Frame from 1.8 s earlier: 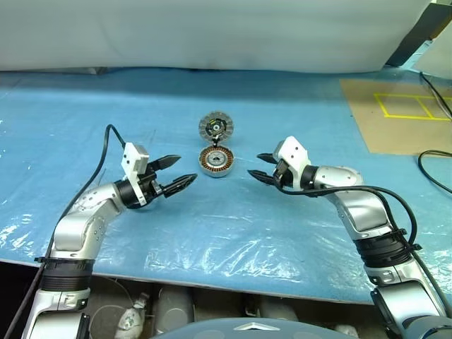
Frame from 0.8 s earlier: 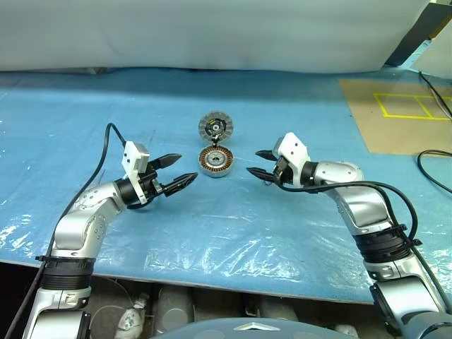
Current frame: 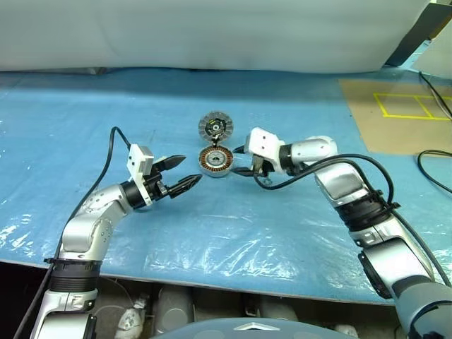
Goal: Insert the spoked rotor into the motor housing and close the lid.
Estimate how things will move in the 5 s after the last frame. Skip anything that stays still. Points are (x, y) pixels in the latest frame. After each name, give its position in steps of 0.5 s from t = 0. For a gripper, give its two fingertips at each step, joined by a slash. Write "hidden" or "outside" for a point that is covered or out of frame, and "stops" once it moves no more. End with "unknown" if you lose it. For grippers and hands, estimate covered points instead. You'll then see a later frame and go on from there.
motor housing with copper coils: (216, 161) (214, 161) (213, 161) (211, 161) (211, 161) (211, 161) (212, 161) (214, 164) (219, 172) (224, 181) (225, 189)
round motor lid with circuit board: (216, 127) (214, 126) (212, 126) (210, 126) (210, 126) (210, 126) (211, 126) (213, 128) (216, 136) (219, 145) (221, 152)
left gripper: (186, 157)/(203, 175) (188, 162)/(206, 178) (187, 164)/(205, 180) (186, 165)/(204, 182) (186, 167)/(204, 185) (186, 167)/(205, 185) (187, 167)/(206, 184) (188, 168)/(207, 185) (191, 170)/(209, 188) (194, 172)/(212, 190) (196, 174)/(213, 193)
right gripper: (232, 151)/(230, 170) (210, 142)/(211, 165) (208, 145)/(208, 168) (206, 148)/(206, 171) (205, 152)/(206, 177) (208, 156)/(208, 181) (211, 159)/(212, 180) (214, 164)/(216, 180) (216, 172)/(218, 188) (218, 181)/(220, 197) (218, 188)/(220, 205)

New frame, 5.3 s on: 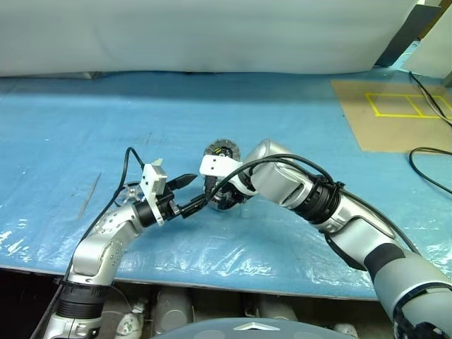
round motor lid with circuit board: (222, 155) (218, 165) stops
small metal ring: hidden hidden hidden hidden hidden (266, 182) (266, 182) (259, 184) (232, 191) (225, 196) (225, 198)
left gripper: (198, 175)/(213, 194) (199, 172)/(213, 193) (196, 172)/(210, 194) (193, 172)/(208, 195) (195, 170)/(208, 193) (197, 171)/(210, 194) (198, 172)/(211, 195) (198, 173)/(210, 197) (198, 183)/(210, 209) (198, 188)/(211, 215) (198, 187)/(210, 214)
right gripper: (216, 192)/(218, 208) (212, 197)/(220, 222) (234, 179)/(232, 200) (260, 165)/(247, 180) (272, 175)/(257, 183) (274, 177)/(260, 187) (268, 179)/(259, 185) (256, 182)/(252, 188) (232, 186)/(230, 195) (225, 191)/(224, 200) (226, 193)/(225, 201)

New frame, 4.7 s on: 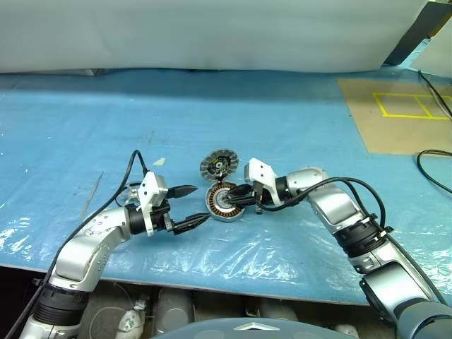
left gripper: (198, 188)/(210, 215) (198, 187)/(210, 213) (198, 185)/(210, 211) (198, 185)/(211, 210) (198, 185)/(211, 210) (198, 184)/(211, 209) (192, 182)/(205, 206) (186, 180)/(200, 203) (151, 153)/(166, 179) (139, 165)/(140, 192) (140, 174)/(138, 201)
right gripper: (227, 193)/(225, 201) (226, 192)/(225, 201) (225, 192)/(224, 201) (224, 190)/(223, 200) (224, 186)/(222, 199) (221, 182)/(220, 196) (222, 181)/(221, 191) (223, 180)/(222, 186) (231, 186)/(230, 191) (239, 191)/(237, 196) (241, 191)/(239, 196)

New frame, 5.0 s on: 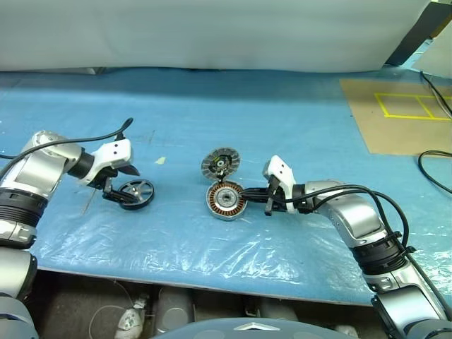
motor housing with copper coils: (227, 200) (227, 200) (227, 199) (227, 199) (228, 199) (235, 195) (239, 193) stops
round motor lid with circuit board: (220, 163) (221, 163) (221, 163) (222, 162) (223, 162) (230, 158) (235, 156) stops
small metal ring: (227, 196) (227, 196) (227, 196) (227, 196) (228, 195) (234, 192) (239, 189) stops
spoked rotor: (136, 195) (134, 196) (133, 197) (132, 198) (144, 201) (152, 201) (153, 200) (153, 200) (152, 200) (155, 200) (179, 194)
left gripper: (140, 174)/(138, 201) (138, 178)/(136, 203) (137, 183)/(135, 206) (136, 186)/(134, 208) (146, 188)/(145, 208) (158, 188)/(156, 208) (157, 179)/(158, 198) (155, 184)/(155, 202) (154, 188)/(154, 207) (156, 189)/(156, 206) (178, 185)/(178, 199)
right gripper: (241, 191)/(239, 196) (241, 191)/(240, 195) (241, 190)/(240, 195) (242, 190)/(240, 194) (242, 190)/(240, 194) (250, 186)/(248, 191) (255, 182)/(254, 186) (255, 176)/(254, 180) (255, 173)/(255, 176) (256, 173)/(255, 176) (260, 174)/(259, 177)

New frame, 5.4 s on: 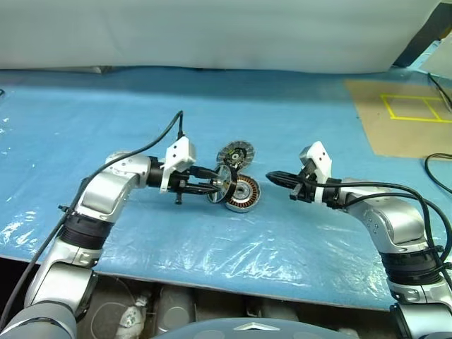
round motor lid with circuit board: (236, 157) (237, 156) (240, 156) (242, 157) (241, 157) (240, 157) (241, 157) (243, 157) stops
spoked rotor: (222, 184) (229, 183) (236, 184) (241, 183) (243, 183) (244, 186) (247, 186) (251, 186) stops
left gripper: (220, 175)/(220, 189) (226, 175)/(227, 187) (234, 175)/(235, 188) (239, 174)/(240, 187) (242, 176)/(243, 188) (242, 178)/(243, 190) (239, 177)/(240, 194) (233, 176)/(234, 199) (223, 174)/(225, 198) (237, 173)/(237, 197) (251, 172)/(249, 196)
right gripper: (266, 174)/(266, 177) (271, 180)/(270, 183) (270, 192)/(269, 195) (268, 197)/(266, 200) (269, 197)/(268, 200) (271, 197)/(270, 200) (272, 196)/(270, 199) (272, 192)/(271, 195) (270, 170)/(269, 173) (274, 180)/(273, 183) (278, 190)/(277, 193)

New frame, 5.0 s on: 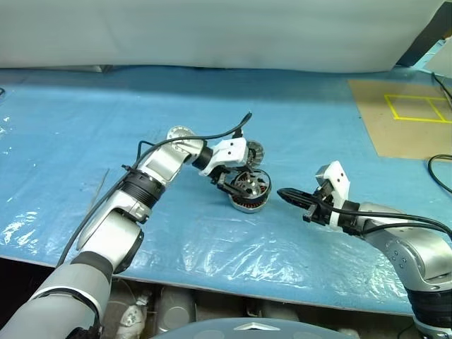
round motor lid with circuit board: (246, 156) (249, 156) (251, 156) (253, 156) (254, 157) (254, 157) (254, 157) (254, 157) (255, 157) (259, 164) (262, 172)
left gripper: (251, 172)/(249, 196) (255, 176)/(250, 199) (257, 177)/(253, 195) (257, 178)/(254, 191) (251, 179)/(248, 194) (252, 174)/(248, 197) (241, 168)/(244, 189) (213, 159)/(225, 175) (218, 135)/(231, 148) (247, 133)/(257, 148) (268, 145)/(273, 165)
right gripper: (278, 190)/(277, 193) (281, 192)/(280, 195) (281, 193)/(280, 196) (281, 193)/(280, 195) (279, 192)/(278, 195) (278, 190)/(277, 193) (265, 186)/(264, 189) (250, 183)/(248, 185) (255, 182)/(253, 185) (268, 186)/(267, 189) (278, 198)/(277, 200)

